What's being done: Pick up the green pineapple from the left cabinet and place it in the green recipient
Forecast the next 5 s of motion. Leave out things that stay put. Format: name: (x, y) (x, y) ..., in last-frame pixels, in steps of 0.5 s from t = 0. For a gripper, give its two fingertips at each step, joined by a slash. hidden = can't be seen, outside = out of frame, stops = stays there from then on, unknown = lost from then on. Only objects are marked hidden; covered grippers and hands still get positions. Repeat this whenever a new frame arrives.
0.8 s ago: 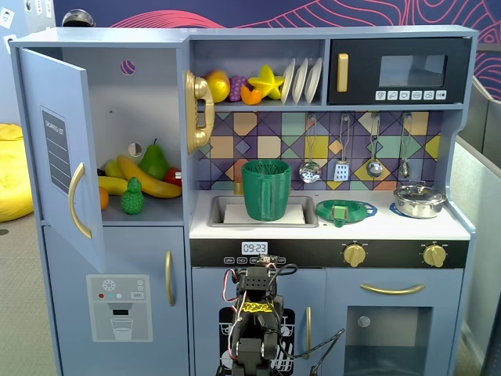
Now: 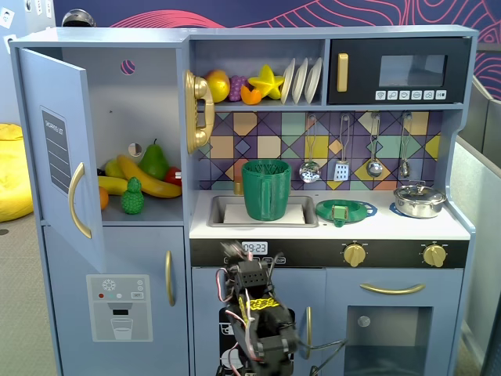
green toy pineapple: (132, 197) (132, 197) (132, 197) (132, 197) (132, 197) (132, 196) (130, 195) (129, 195) (128, 194) (147, 180) (200, 155)
gripper: (234, 305)/(234, 305) (166, 224)/(176, 220) (162, 197)/(181, 191) (153, 187)/(173, 182) (143, 186)/(162, 181) (138, 187)/(157, 182) (135, 187)/(154, 183) (131, 185)/(150, 181) (128, 189)/(135, 187) (130, 173)/(136, 169) (198, 138)/(206, 135)

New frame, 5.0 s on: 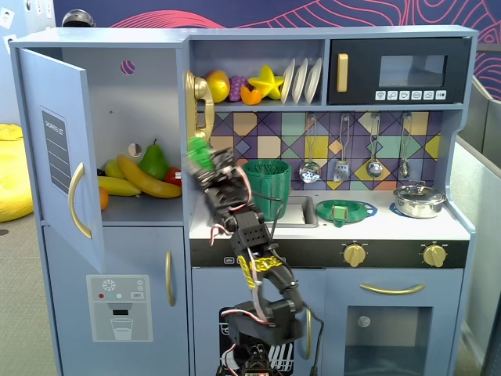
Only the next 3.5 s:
gripper: (198, 138)/(206, 135) (260, 134)/(268, 134) (263, 130)/(272, 130) (261, 132)/(276, 132) (254, 198)/(265, 198) (258, 308)/(263, 308) (256, 327)/(261, 328) (254, 328)/(259, 329)

